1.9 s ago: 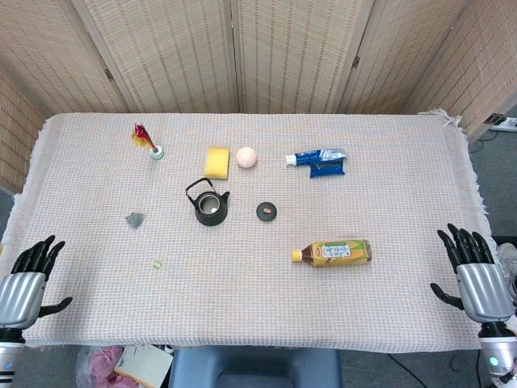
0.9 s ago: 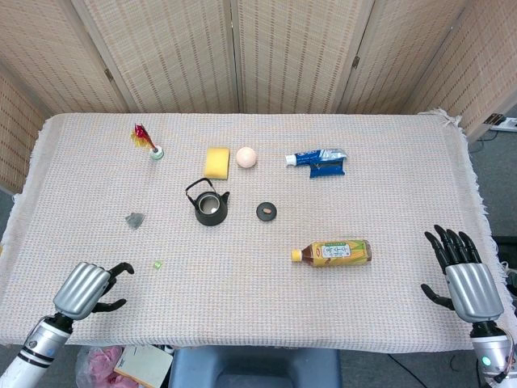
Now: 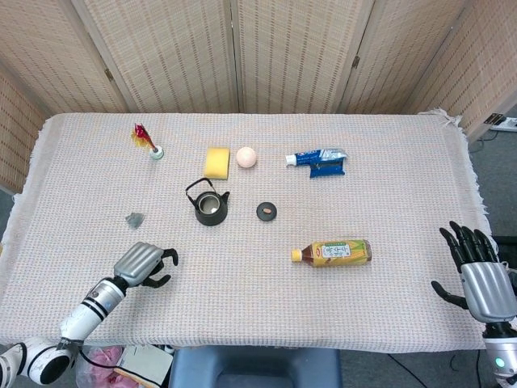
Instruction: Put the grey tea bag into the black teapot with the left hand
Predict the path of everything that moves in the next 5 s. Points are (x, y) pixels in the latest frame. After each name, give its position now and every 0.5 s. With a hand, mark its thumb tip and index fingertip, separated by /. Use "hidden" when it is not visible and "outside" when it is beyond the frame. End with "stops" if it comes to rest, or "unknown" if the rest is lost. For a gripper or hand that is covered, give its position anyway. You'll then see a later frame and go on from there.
grey tea bag: (135, 220) (135, 220) (135, 220) (135, 220) (135, 220) (135, 220) (135, 220) (135, 220) (136, 218) (163, 228) (192, 231)
left robot hand: (170, 276)/(176, 264) (163, 273)/(170, 260) (159, 272)/(166, 259) (157, 272)/(163, 260) (158, 271)/(163, 260) (158, 270)/(163, 260) (158, 269)/(160, 262) (156, 265)/(157, 259) (152, 254)/(154, 248) (157, 232)/(159, 226) (171, 211)/(175, 205)

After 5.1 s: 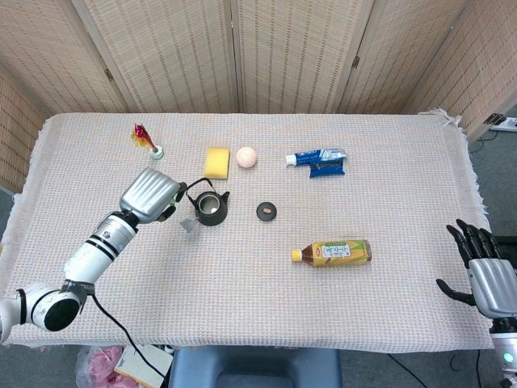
grey tea bag: (189, 226) (215, 218) (181, 200) (205, 200) (211, 203) stops
left robot hand: (174, 208)/(178, 201) (192, 191)/(196, 183) (199, 184)/(202, 177) (200, 184)/(203, 176) (198, 188)/(201, 181) (197, 211)/(201, 204) (200, 245)/(207, 222) (201, 242)/(217, 213) (201, 226)/(217, 204) (201, 225)/(216, 206) (197, 223)/(212, 205)
right robot hand: (437, 280)/(447, 226) (443, 275)/(455, 221) (447, 272)/(460, 218) (447, 272)/(462, 219) (448, 272)/(463, 219) (444, 273)/(457, 221) (443, 274)/(455, 221) stops

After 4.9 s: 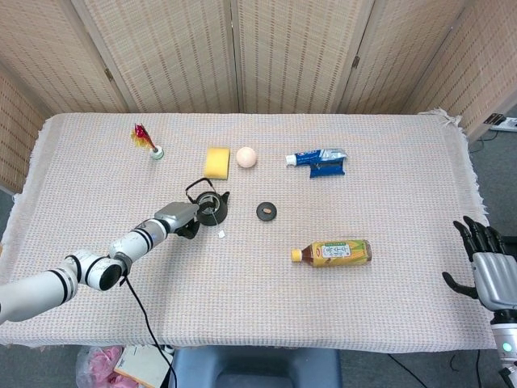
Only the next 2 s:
left robot hand: (198, 224)/(213, 205) (192, 222)/(208, 204) (192, 222)/(207, 204) (194, 221)/(210, 201) (186, 224)/(202, 193)

